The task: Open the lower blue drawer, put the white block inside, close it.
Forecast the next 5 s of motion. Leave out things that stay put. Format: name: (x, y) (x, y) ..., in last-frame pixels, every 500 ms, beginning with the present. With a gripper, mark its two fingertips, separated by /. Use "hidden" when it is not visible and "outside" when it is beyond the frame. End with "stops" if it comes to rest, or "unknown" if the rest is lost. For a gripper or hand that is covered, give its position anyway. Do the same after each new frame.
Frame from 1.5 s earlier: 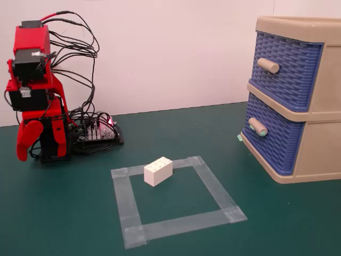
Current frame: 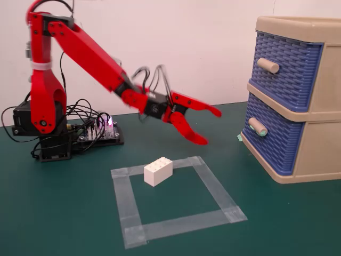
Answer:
white toy block: (158, 171) (158, 171) (158, 171) (158, 171) (158, 171) (158, 171) (158, 171) (158, 172) (143, 130) (239, 99) hidden
blue drawer with green-tipped handle: (304, 130) (304, 130) (304, 130) (275, 132) (247, 133) stops
red robot gripper: (221, 115)/(207, 143) (241, 118)/(232, 141) (262, 121)/(258, 139) (232, 125)/(228, 140) (200, 105)/(191, 129) (162, 161)/(137, 153) (164, 171)/(139, 159) (165, 178)/(145, 167) (154, 135)/(134, 127) (250, 97)/(230, 105) (241, 83)/(213, 97)

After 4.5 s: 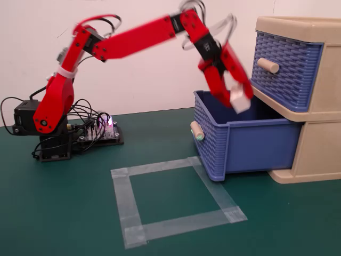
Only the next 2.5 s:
blue drawer with green-tipped handle: (247, 133) (247, 133) (268, 132) (285, 131) (295, 131) (304, 130)
red robot gripper: (250, 97)/(230, 105) (241, 83)/(213, 97) (237, 109)/(210, 121) (199, 130)/(170, 137) (109, 145)/(76, 140) (37, 158)/(0, 143)

